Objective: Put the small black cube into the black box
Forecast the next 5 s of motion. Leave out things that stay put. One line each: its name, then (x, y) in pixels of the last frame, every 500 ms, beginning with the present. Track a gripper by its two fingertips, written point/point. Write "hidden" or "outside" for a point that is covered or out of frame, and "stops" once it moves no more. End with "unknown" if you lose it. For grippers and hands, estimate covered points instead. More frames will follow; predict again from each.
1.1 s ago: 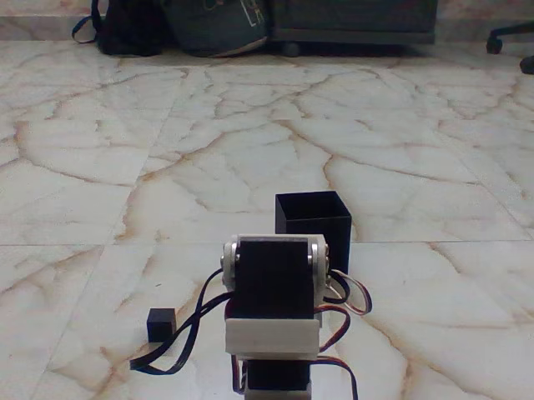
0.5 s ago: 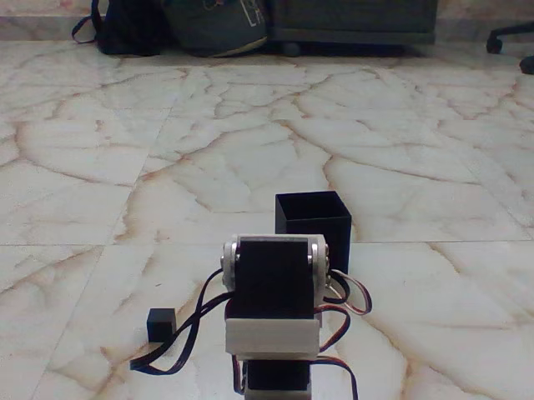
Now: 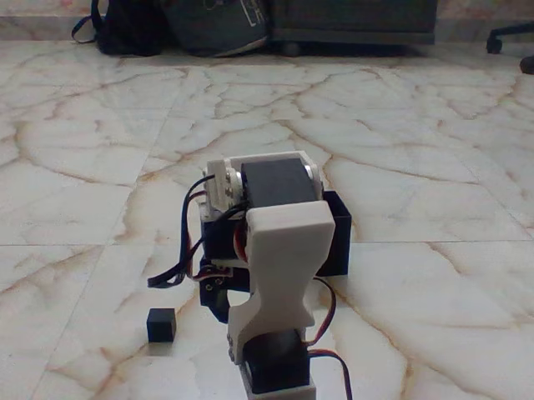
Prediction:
small black cube: (161, 325) (161, 325) (166, 318) (184, 292) (184, 292) (190, 292) (194, 283) hidden hidden hidden hidden
gripper: (244, 341)/(239, 340) (181, 322)/(175, 321) (181, 346)/(174, 346) (180, 309)/(174, 308) (201, 286)/(194, 285) (210, 297)/(204, 299) (206, 281)/(199, 282) (211, 237)/(208, 237) (320, 157)/(317, 157) (309, 170)/(301, 170) (321, 265)/(313, 265)

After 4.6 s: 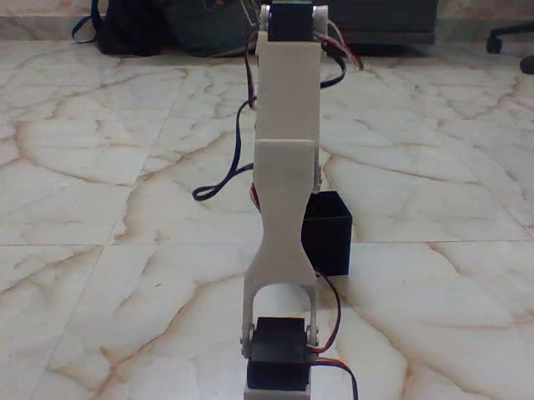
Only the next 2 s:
gripper: (303, 162)/(296, 161) (322, 277)/(314, 278) (319, 393)/(313, 393) outside outside

